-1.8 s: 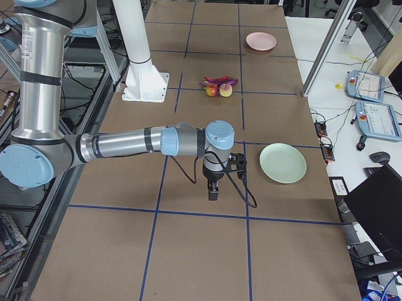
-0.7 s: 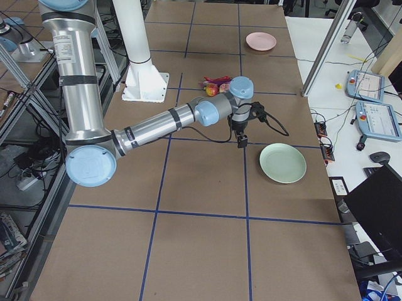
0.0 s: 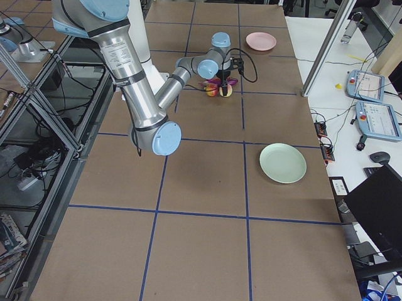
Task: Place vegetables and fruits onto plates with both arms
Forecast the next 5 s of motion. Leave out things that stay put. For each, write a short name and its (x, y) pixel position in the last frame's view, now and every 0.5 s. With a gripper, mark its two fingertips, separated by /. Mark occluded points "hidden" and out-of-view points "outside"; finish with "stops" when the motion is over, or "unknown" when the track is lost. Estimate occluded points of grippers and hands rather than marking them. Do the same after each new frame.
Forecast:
red-yellow pomegranate: (212, 90) (212, 90) (213, 88) (215, 86) (219, 84) (242, 105) (266, 132) (275, 150) (273, 162) stops
robot's left gripper: outside outside outside outside outside outside outside outside outside outside (231, 4)/(228, 8)
robot's right gripper: (223, 83)/(225, 95) (216, 78)/(216, 88) (214, 82)/(214, 90) (212, 87)/(213, 94) (220, 80)/(220, 87) (244, 91)/(247, 99) (272, 127)/(277, 137) (275, 152)/(281, 163) (275, 151)/(282, 165) (276, 138)/(283, 153) (265, 140)/(270, 157)

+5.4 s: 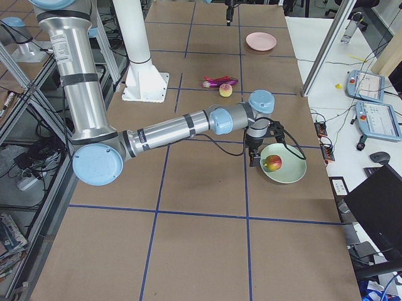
purple eggplant: (220, 83) (220, 83) (220, 83) (220, 83) (220, 83) (228, 72) (244, 51) (252, 45) (259, 42) (263, 40) (263, 40)
robot's left gripper: (229, 23)/(227, 27) (223, 42)/(222, 47) (217, 60)/(217, 68) (215, 77)/(215, 84) (215, 83)/(215, 90) (220, 78)/(220, 81) (238, 53)/(239, 55) (257, 35)/(258, 38) (260, 38)/(260, 40) (256, 34)/(255, 39) (255, 29)/(255, 34)
robot's right gripper: (248, 148)/(252, 165) (229, 170)/(234, 189) (220, 179)/(224, 200) (220, 179)/(224, 200) (220, 179)/(224, 200) (220, 179)/(224, 200) (220, 179)/(223, 200) (220, 179)/(223, 200) (220, 178)/(224, 199) (223, 171)/(228, 191) (236, 129)/(240, 145)

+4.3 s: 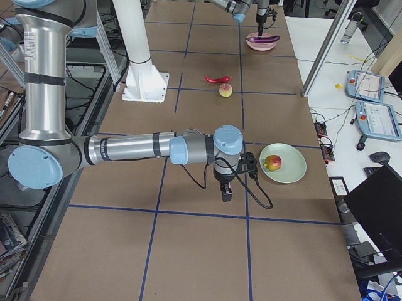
yellow-pink peach: (225, 90) hidden hidden (225, 90) (225, 90) (225, 90) (225, 90) (239, 89) (262, 110) (279, 131) (283, 147)
robot's left gripper: (257, 36)/(257, 40) (255, 30)/(255, 35) (255, 28)/(255, 33) (256, 27)/(256, 33) (255, 27)/(255, 32) (254, 27)/(255, 32) (254, 27)/(254, 32) (254, 28)/(254, 33) stops
robot's right gripper: (221, 176)/(225, 197) (232, 145)/(237, 163) (236, 104)/(239, 118) (235, 83)/(235, 94) (235, 79)/(233, 89) (229, 83)/(228, 93) (227, 86)/(226, 95) (240, 86)/(240, 94) (266, 105)/(269, 113) (282, 135)/(287, 144) (281, 142)/(287, 153)

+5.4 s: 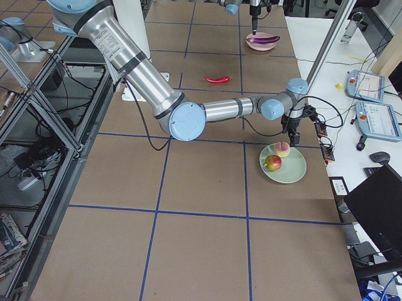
red chili pepper: (217, 80) (217, 80) (217, 80) (217, 80) (217, 80) (224, 73) (237, 60) (256, 40) (260, 38) (260, 40) (260, 43)
robot's left gripper: (252, 31)/(252, 36) (246, 44)/(248, 49) (237, 58)/(240, 63) (223, 70)/(226, 78) (216, 78)/(218, 84) (218, 80)/(218, 82) (234, 63)/(235, 65) (254, 41)/(254, 43) (258, 38)/(258, 40) (259, 33)/(259, 39) (256, 22)/(256, 28)
robot's right gripper: (284, 133)/(291, 146) (283, 135)/(289, 150) (258, 162)/(264, 180) (232, 183)/(235, 204) (224, 191)/(226, 212) (224, 191)/(226, 212) (221, 193)/(223, 214) (214, 197)/(216, 218) stops

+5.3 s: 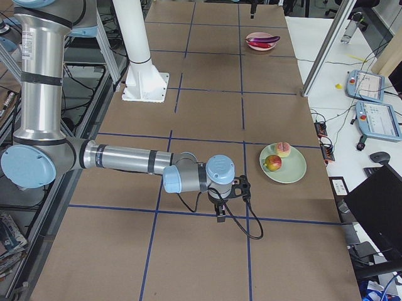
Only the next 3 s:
robot's left gripper: (252, 14)/(250, 20) outside/(235, 4) outside outside outside stops
robot's right gripper: (217, 195)/(220, 216) (217, 195)/(220, 217) (214, 188)/(215, 210) (211, 188)/(211, 210) stops

